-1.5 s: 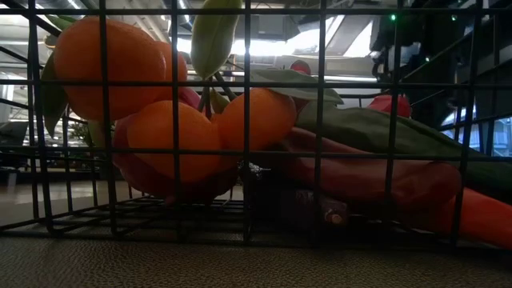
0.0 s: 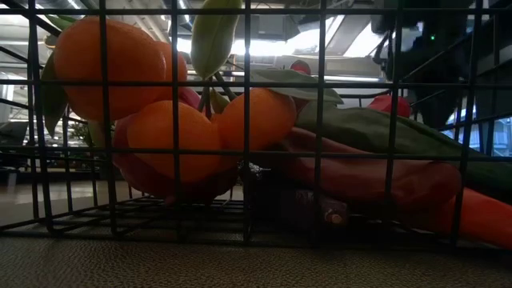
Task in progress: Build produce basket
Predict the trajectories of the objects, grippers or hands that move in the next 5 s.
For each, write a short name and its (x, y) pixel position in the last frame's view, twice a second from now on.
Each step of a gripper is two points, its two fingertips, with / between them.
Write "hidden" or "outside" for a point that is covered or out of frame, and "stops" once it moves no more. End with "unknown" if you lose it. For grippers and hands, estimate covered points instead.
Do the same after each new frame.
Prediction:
orange cluster with leaves: hidden hidden hidden hidden hidden hidden hidden hidden hidden (231, 28) (226, 64)
orange cluster with leaves: (214, 130) (214, 130) (214, 130) (214, 130) (214, 130) (214, 130) (214, 130) (214, 130) (214, 130) (212, 137) (201, 172)
right gripper: (416, 130)/(436, 130) (414, 139)/(439, 139) (415, 149)/(439, 149) (409, 132)/(430, 132) (392, 78)/(410, 78) outside outside outside outside outside (238, 16)/(274, 14)

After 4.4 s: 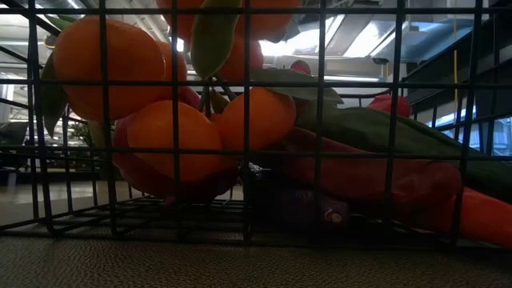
orange cluster with leaves: (232, 21) (227, 57) (224, 78) stops
orange cluster with leaves: (214, 130) (203, 165) (197, 186) stops

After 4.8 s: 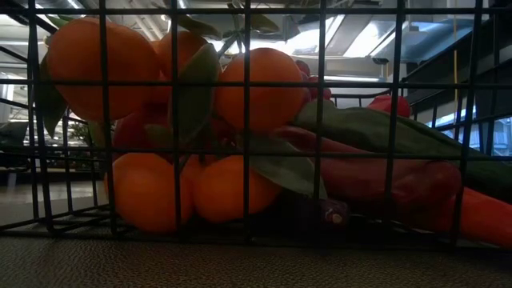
purple grape bunch: hidden hidden hidden hidden hidden hidden hidden hidden (164, 9) (182, 24) (187, 37)

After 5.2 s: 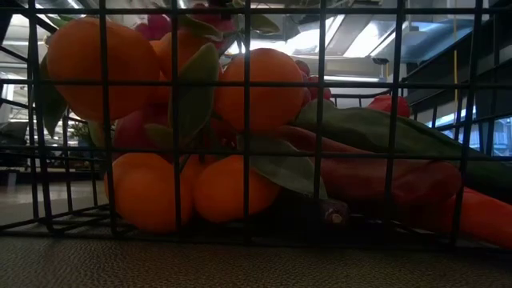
purple grape bunch: (189, 42) (203, 62) (210, 82) (211, 88) stops
left gripper: (211, 11)/(226, 10) (214, 28)/(229, 26) outside outside outside outside outside outside outside outside outside
right gripper: outside outside outside outside outside (418, 49)/(433, 54) (376, 95)/(396, 98) (361, 130)/(389, 132) (354, 151)/(381, 151) (355, 141)/(378, 141) (357, 130)/(374, 130)

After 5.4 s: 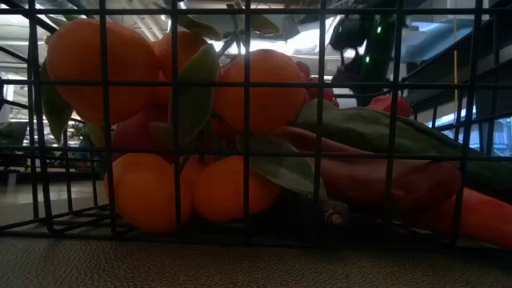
red grape bunch: hidden hidden (362, 3) (357, 22) (373, 43) (408, 49) (409, 50) (407, 50) (398, 48) (393, 47) (389, 48)
right gripper: (358, 120)/(371, 120) outside outside outside outside (342, 18)/(377, 12) (342, 21)/(378, 15) (339, 22)/(376, 16) (336, 21)/(372, 15) (335, 17)/(369, 12) (334, 16)/(367, 11)

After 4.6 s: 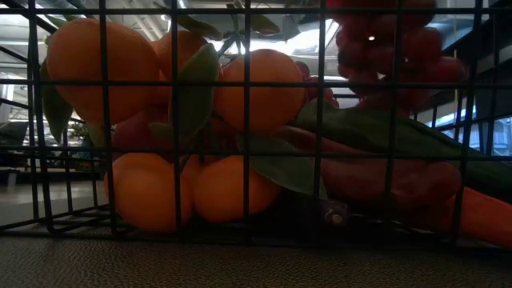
red grape bunch: (392, 46) (388, 48) (386, 57) (387, 69) stops
right gripper: (334, 16)/(368, 11) (333, 16)/(367, 11) (333, 16)/(366, 11) outside outside (389, 10)/(405, 8) (398, 29)/(422, 28) (404, 69)/(437, 69) (404, 107)/(440, 107) (404, 129)/(438, 129) (404, 141)/(436, 141)

